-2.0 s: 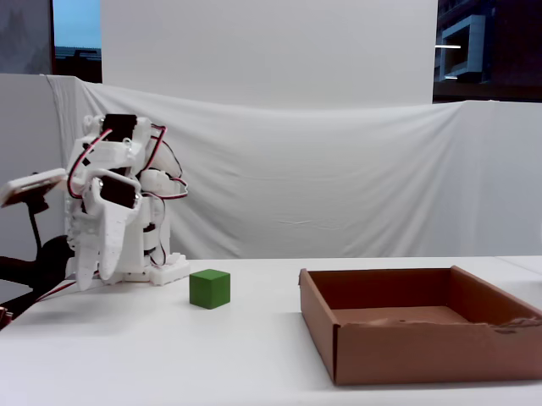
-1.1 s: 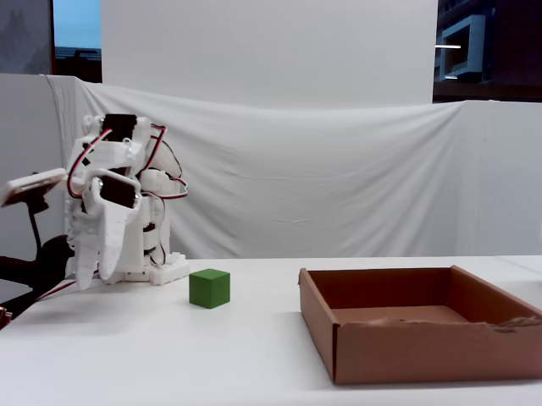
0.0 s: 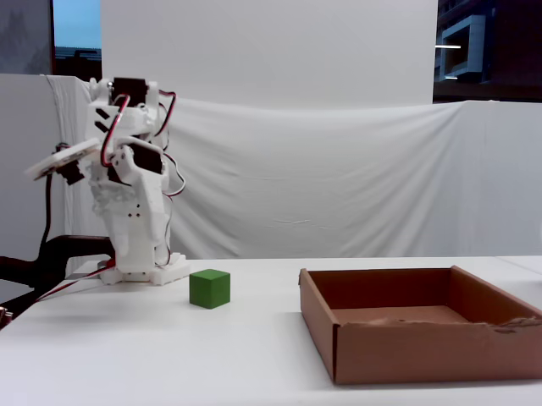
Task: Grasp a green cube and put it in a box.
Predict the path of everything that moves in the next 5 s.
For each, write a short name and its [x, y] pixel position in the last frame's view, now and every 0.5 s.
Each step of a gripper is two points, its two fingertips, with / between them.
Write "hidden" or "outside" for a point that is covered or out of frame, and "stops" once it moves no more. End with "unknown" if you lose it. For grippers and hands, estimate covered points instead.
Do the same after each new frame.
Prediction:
white robot gripper: [124, 255]/[158, 244] [158, 237]/[196, 221] [159, 250]/[199, 248] [178, 256]/[217, 256] [198, 260]/[239, 260] [201, 269]/[244, 270] [196, 268]/[243, 265] [194, 271]/[239, 264] [196, 278]/[237, 268] [198, 285]/[240, 272] [199, 292]/[239, 278]

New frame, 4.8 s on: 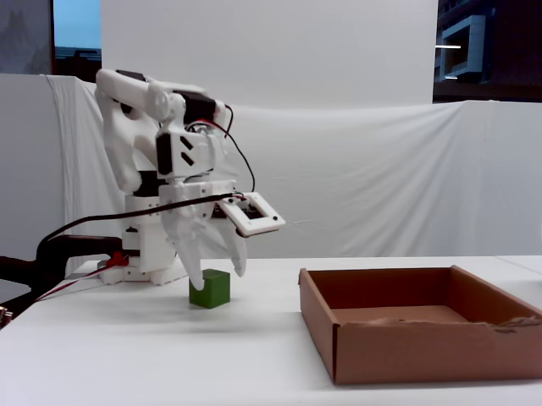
green cube: [210, 288] [210, 288] [210, 288] [209, 288] [207, 289] [207, 288] [216, 265] [243, 243] [275, 242] [306, 250] [338, 257]
white robot gripper: [200, 289]/[240, 276] [197, 295]/[237, 282] [196, 298]/[235, 284] [196, 298]/[232, 287] [196, 299]/[228, 288] [196, 296]/[227, 287] [205, 273]/[237, 263] [233, 250]/[263, 240] [267, 249]/[295, 238] [301, 257]/[325, 245] [335, 266]/[355, 252]

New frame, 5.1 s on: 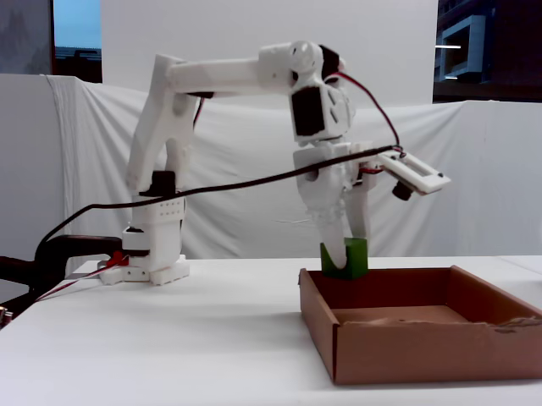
green cube: [344, 259] [348, 275] [357, 302] stops
white robot gripper: [341, 267]/[361, 253] [345, 284]/[365, 269] [343, 284]/[365, 273] [307, 265]/[338, 255] [185, 250]/[232, 242] [96, 285]/[134, 286] [81, 290]/[113, 288] stops

